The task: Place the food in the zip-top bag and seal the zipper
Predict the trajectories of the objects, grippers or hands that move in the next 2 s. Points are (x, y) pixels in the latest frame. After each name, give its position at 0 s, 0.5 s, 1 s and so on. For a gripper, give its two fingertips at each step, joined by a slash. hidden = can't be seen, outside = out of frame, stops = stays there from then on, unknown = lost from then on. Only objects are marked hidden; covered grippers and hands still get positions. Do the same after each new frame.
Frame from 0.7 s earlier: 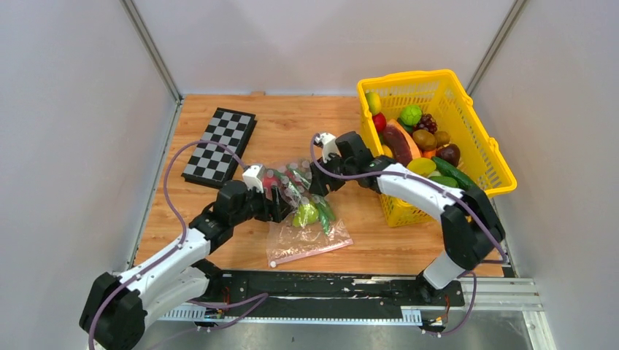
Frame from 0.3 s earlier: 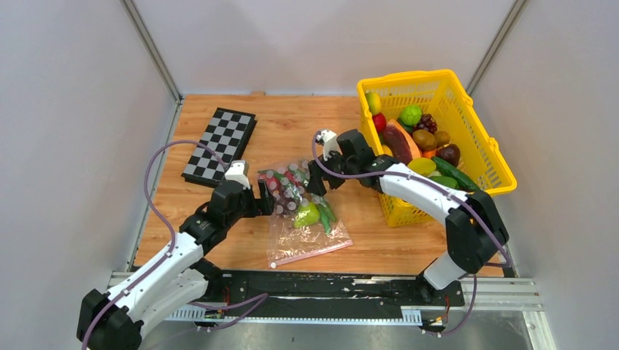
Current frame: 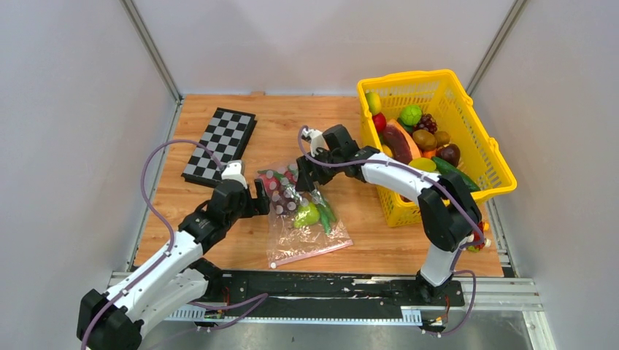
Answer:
robot's left gripper: (243, 201)/(268, 199) (239, 193)/(266, 190) (227, 172)/(256, 171) (207, 156)/(239, 154) (203, 153)/(234, 149)
robot's right gripper: (296, 189)/(309, 180) (300, 202)/(313, 190) (324, 163)/(349, 141) (387, 124)/(422, 121) (394, 125)/(426, 126)

